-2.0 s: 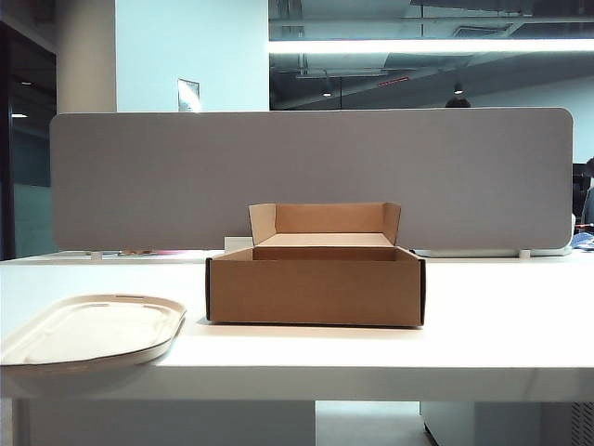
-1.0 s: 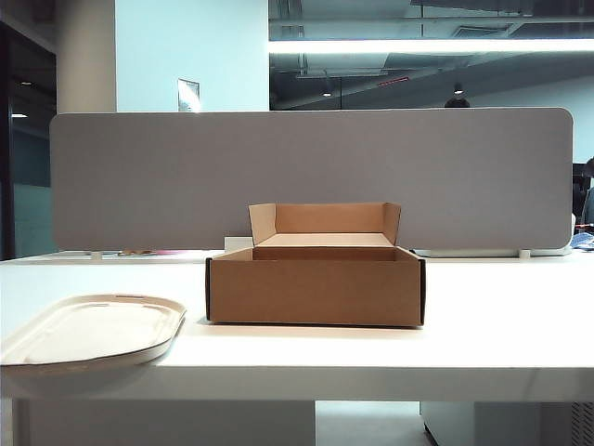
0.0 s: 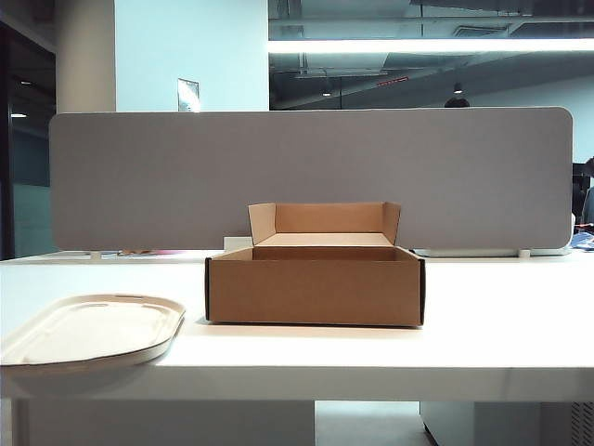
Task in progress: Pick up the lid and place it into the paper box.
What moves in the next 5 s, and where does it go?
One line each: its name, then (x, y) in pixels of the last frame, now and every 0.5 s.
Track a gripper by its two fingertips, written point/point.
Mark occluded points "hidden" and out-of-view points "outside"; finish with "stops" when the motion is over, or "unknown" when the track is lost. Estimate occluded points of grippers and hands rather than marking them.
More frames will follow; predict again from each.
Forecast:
robot's left gripper: outside outside outside outside outside outside outside outside/(3, 303) outside/(31, 264) outside outside/(22, 352)

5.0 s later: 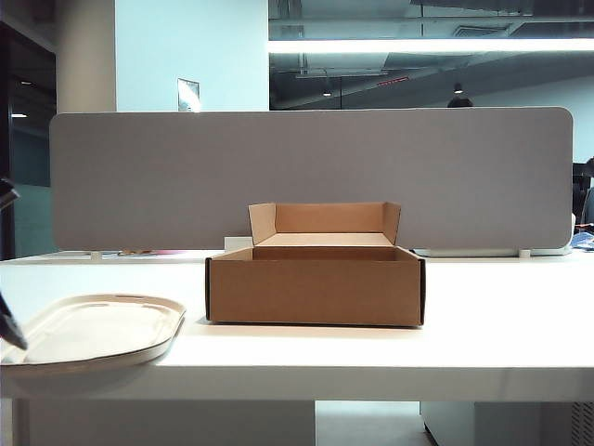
beige oval lid: (89, 332) (97, 332) (137, 294) (158, 186) (258, 157) (297, 190) (296, 235) (305, 263) stops
brown cardboard box: (317, 269) (317, 269) (326, 269) stops
robot's left gripper: outside/(20, 353) (19, 383)/(46, 358) (67, 333)/(71, 328) (105, 204)/(108, 200) (215, 173)/(218, 171) (257, 204)/(260, 202) (243, 243)/(275, 227) (258, 176)/(277, 162) (170, 81)/(172, 80) (63, 105)/(65, 105) outside

